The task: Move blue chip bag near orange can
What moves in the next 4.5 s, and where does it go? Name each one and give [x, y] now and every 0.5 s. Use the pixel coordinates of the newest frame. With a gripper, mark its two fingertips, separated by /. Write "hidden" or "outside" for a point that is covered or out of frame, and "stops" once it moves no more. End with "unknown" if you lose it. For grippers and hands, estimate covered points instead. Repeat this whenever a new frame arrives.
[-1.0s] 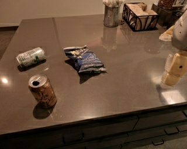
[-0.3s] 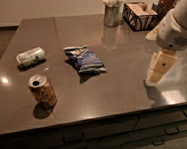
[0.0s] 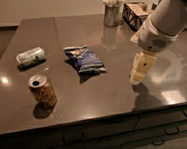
blue chip bag: [85, 60] [85, 60] [85, 60] [85, 60] [85, 60] [84, 60] [83, 60] [77, 67] [69, 74] [64, 77]
robot gripper: [134, 83]/[131, 40] [118, 82]/[117, 45] [107, 81]/[108, 51] [101, 81]/[104, 54] [94, 81]/[99, 57] [92, 76]/[96, 60] [91, 71]/[93, 64] [87, 77]/[89, 70] [82, 85]/[84, 77] [79, 88]/[80, 79]

